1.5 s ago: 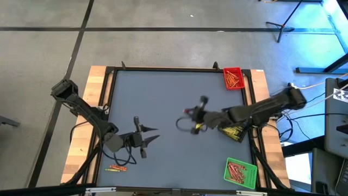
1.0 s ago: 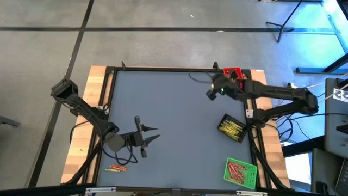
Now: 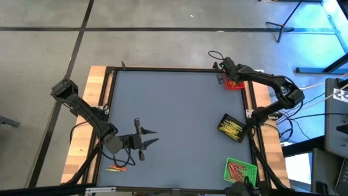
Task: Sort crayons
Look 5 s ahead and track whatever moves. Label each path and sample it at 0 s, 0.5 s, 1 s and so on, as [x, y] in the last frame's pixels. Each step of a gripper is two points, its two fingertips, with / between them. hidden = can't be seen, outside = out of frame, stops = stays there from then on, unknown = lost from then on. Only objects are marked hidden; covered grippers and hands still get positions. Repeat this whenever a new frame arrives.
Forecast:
orange crayon: [120, 167] [120, 167] [120, 167] [120, 167] [120, 167] hidden hidden hidden [143, 141] [153, 140] [157, 140]
robot's left gripper: [158, 133]/[159, 138] [161, 133]/[161, 139] [155, 144]/[155, 149] [130, 158]/[129, 163] [121, 163]/[121, 167] [123, 162]/[122, 166] [125, 158]/[124, 162] [126, 157]/[126, 157] [147, 140]/[147, 140] [161, 140]/[161, 140] [167, 137]/[167, 138]
robot's right gripper: [231, 75]/[232, 75] [228, 76]/[232, 75] [194, 85]/[198, 80] [176, 121]/[177, 114] [173, 131]/[174, 123] [173, 131]/[174, 123] [173, 131]/[174, 123] [174, 131]/[174, 123] [173, 135]/[174, 123] [170, 141]/[169, 128] [161, 145]/[160, 133]

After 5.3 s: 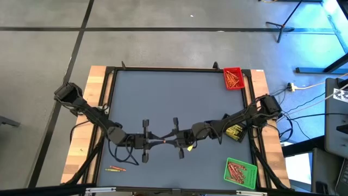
orange crayon: [158, 140] [179, 118] [200, 96] hidden hidden hidden hidden [233, 78] stops
robot's left gripper: [165, 140]/[165, 141] [160, 135]/[160, 140] [153, 130]/[155, 136] [153, 129]/[155, 135] [153, 130]/[155, 135] [154, 129]/[156, 135] [154, 141]/[154, 147] [135, 163]/[133, 169] [127, 169]/[126, 174] [123, 167]/[123, 172] [124, 167]/[123, 168]
robot's right gripper: [160, 143]/[160, 140] [163, 137]/[163, 136] [194, 99]/[194, 99] [218, 74]/[219, 74] [231, 74]/[231, 74] [230, 78]/[233, 77] [209, 76]/[215, 73] [188, 105]/[190, 97] [187, 112]/[188, 104] [186, 113]/[188, 105] [185, 115]/[186, 106]

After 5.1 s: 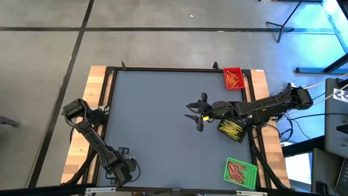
orange crayon: hidden hidden [146, 136] [156, 133] [158, 131] [169, 123] [179, 114] hidden hidden hidden hidden
robot's left gripper: [124, 166]/[124, 167] [138, 151]/[138, 151] [150, 132]/[150, 132] [163, 130]/[163, 130] [165, 131]/[165, 132] [165, 129]/[165, 133] [158, 124]/[160, 130] [159, 122]/[160, 128] [160, 125]/[161, 131] [160, 125]/[161, 131] [159, 132]/[159, 138]
robot's right gripper: [185, 115]/[186, 107] [184, 115]/[185, 106] [173, 129]/[172, 117] [164, 139]/[162, 127] [162, 133]/[162, 127] [162, 130]/[162, 129] [186, 104]/[186, 103] [219, 81]/[220, 80] [231, 74]/[232, 74] [234, 78]/[235, 78] [233, 77]/[238, 75]

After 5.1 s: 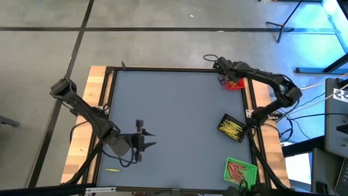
yellow crayon: [113, 170] [113, 170] hidden hidden hidden hidden [161, 153] [167, 147] [170, 144] [184, 141] hidden
robot's left gripper: [157, 136]/[157, 142] [129, 157]/[128, 163] [113, 168]/[113, 173] [114, 169]/[114, 172] [119, 170]/[119, 170] [144, 161]/[144, 161] [164, 151]/[164, 151] [171, 147]/[171, 147] [174, 144]/[174, 144] [172, 139]/[171, 144] [167, 143]/[167, 149]
robot's right gripper: [232, 76]/[238, 73] [209, 79]/[215, 74] [203, 86]/[208, 81] [202, 88]/[207, 82] [197, 103]/[200, 96] [194, 134]/[195, 126] [178, 151]/[177, 143] [173, 154]/[172, 145] [170, 147]/[170, 145] [178, 142]/[178, 141] [210, 138]/[210, 137]

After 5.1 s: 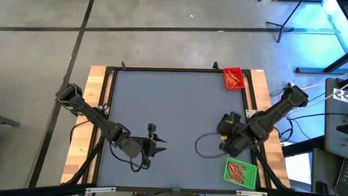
robot's left gripper: [167, 143]/[166, 148] [168, 138]/[168, 143] [168, 136]/[167, 142] [164, 121]/[163, 127] [158, 107]/[157, 112] [147, 104]/[147, 109] [141, 105]/[142, 109] stops
robot's right gripper: [217, 132]/[217, 131] [229, 122]/[230, 121] [225, 126]/[229, 119] [199, 115]/[201, 109] [192, 102]/[192, 101] [201, 97]/[201, 96] [216, 97]/[216, 96] [221, 96]/[221, 95] stops

